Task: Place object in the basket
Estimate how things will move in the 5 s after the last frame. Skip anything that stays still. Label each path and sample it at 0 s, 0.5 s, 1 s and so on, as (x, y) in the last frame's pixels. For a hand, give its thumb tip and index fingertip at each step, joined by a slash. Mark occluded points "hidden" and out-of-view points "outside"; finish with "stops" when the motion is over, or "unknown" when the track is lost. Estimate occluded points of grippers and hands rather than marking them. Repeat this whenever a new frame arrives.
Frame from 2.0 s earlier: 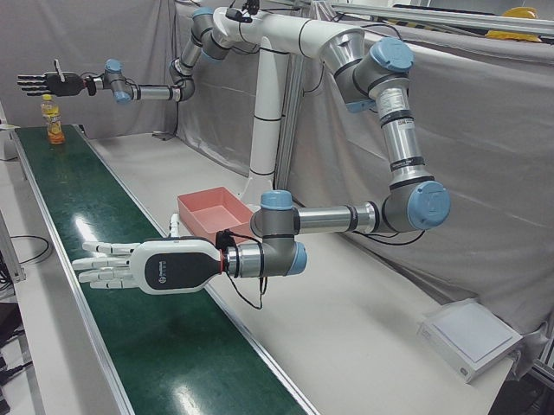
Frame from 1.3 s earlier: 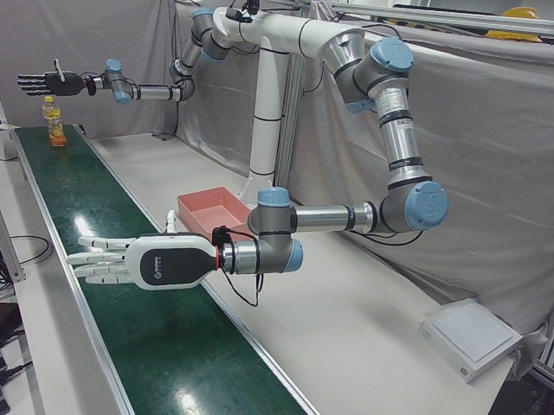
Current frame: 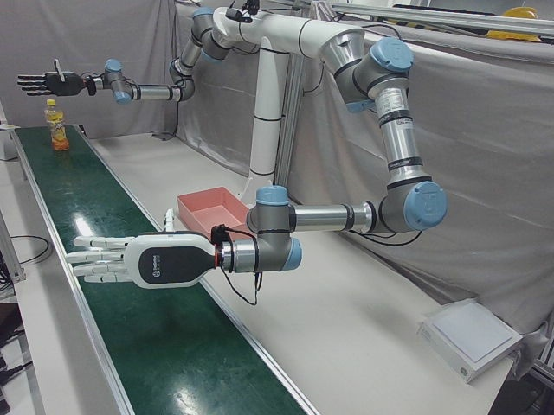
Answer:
orange drink bottle with yellow cap: (56, 126) (57, 128) (58, 129) (59, 130) (61, 132) (62, 134) (63, 136) (64, 138) (66, 139) (67, 141) (68, 143)

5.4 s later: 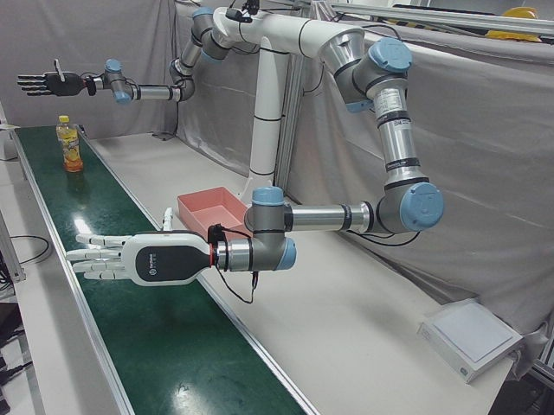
orange drink bottle with yellow cap: (69, 144) (71, 146) (72, 148) (74, 151) (75, 153) (76, 155) (78, 157) (79, 160) (81, 162) (83, 164) (85, 167)
right robot hand: (169, 208)/(76, 238) (169, 208)/(77, 236) (169, 207)/(77, 234) (169, 205)/(77, 231) (169, 201)/(78, 227) stops

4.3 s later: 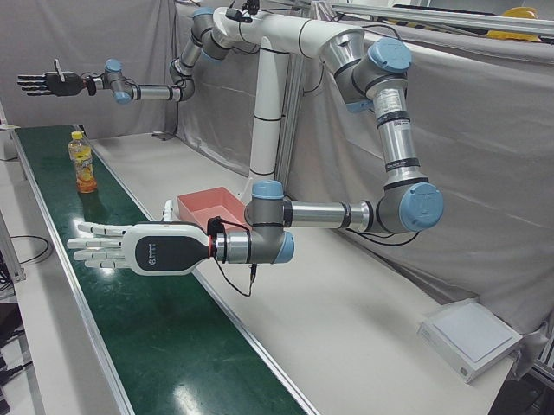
orange drink bottle with yellow cap: (82, 163) (84, 166) (86, 168) (87, 171) (89, 173) (90, 176) (92, 178) (95, 181) (96, 184) (98, 187) (100, 190)

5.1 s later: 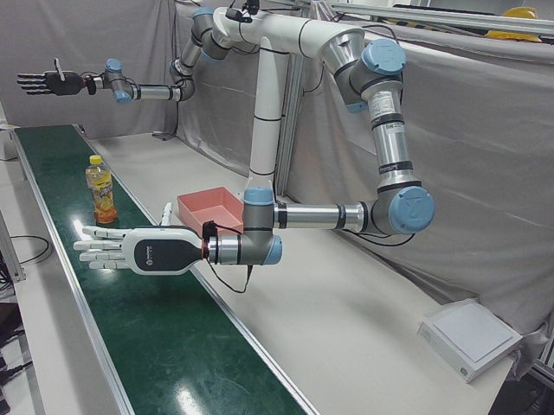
orange drink bottle with yellow cap: (100, 190) (103, 194) (105, 197) (108, 200) (110, 204) (112, 207) (114, 208) (115, 198) (117, 188) (139, 176) (170, 165)
right robot hand: (169, 203)/(83, 229) (157, 194)/(71, 216) (148, 188)/(62, 207) (146, 190)/(64, 209) (141, 186)/(61, 205) (136, 185)/(57, 203) (134, 186)/(60, 203) (132, 180)/(74, 191) (130, 174)/(89, 179) (150, 165)/(116, 168) (180, 154)/(149, 156)

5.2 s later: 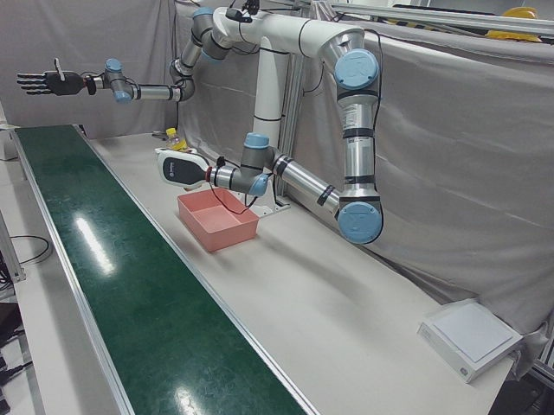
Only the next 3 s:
orange drink bottle with yellow cap: (182, 161) (190, 165) (199, 170) (206, 179) (209, 205) stops
right robot hand: (191, 150)/(161, 151) (199, 154)/(168, 156) (207, 158)/(176, 161) (216, 160)/(181, 165) (228, 158)/(175, 167) stops

